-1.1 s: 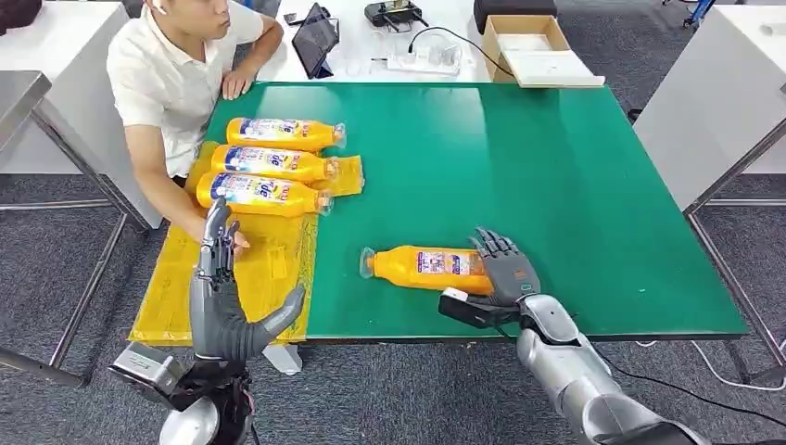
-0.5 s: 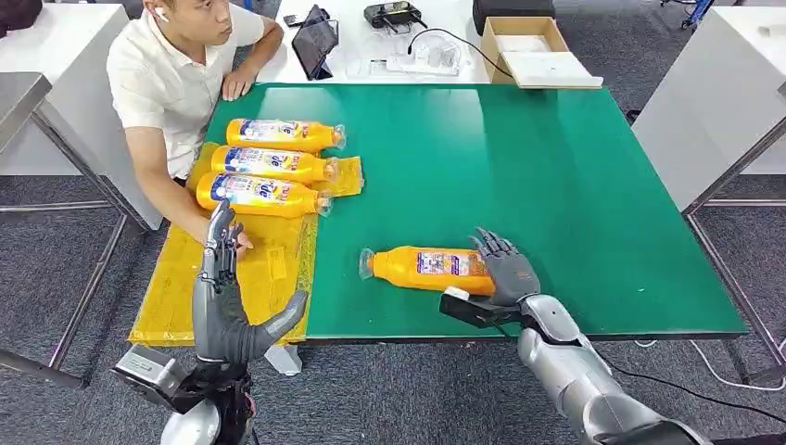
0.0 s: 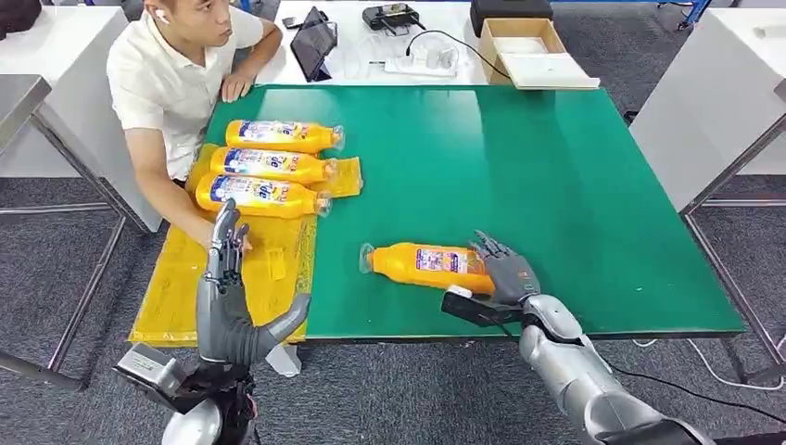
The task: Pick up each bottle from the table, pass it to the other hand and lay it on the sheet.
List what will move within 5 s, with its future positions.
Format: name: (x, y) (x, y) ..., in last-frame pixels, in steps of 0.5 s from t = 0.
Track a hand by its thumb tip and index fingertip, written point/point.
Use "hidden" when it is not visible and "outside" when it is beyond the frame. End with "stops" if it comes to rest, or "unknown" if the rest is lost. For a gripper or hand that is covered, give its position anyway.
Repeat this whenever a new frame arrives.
orange detergent bottle: (432, 267) (435, 260) (404, 270) (380, 243) (307, 274) (264, 305) (249, 302) (247, 294) (245, 286) (245, 277) (254, 267)
left robot hand: (306, 295)/(231, 200) (315, 295)/(247, 197) (301, 286)/(241, 215) (291, 296)/(245, 236) (309, 325)/(260, 263) (317, 326)/(286, 245) (313, 326)/(298, 252) (293, 319)/(269, 254) (274, 313)/(240, 256) (256, 305)/(222, 255) (248, 295)/(244, 242)
right robot hand: (467, 295)/(470, 242) (464, 285)/(472, 243) (436, 303)/(441, 256) (405, 290)/(431, 235) (351, 317)/(367, 253) (322, 347)/(327, 275) (308, 349)/(311, 275) (335, 368)/(341, 280) (361, 388)/(371, 285) (384, 400)/(397, 286) (389, 388)/(403, 275)
human hand on the left: (250, 247)/(237, 258) (243, 249)/(230, 262) (226, 250)/(215, 263) (198, 265)/(183, 274) (183, 275)/(168, 278) (178, 273)/(163, 282) (179, 273)/(165, 282) (171, 276)/(154, 284) (164, 278)/(144, 287) (155, 281)/(135, 289) (146, 283)/(128, 288)

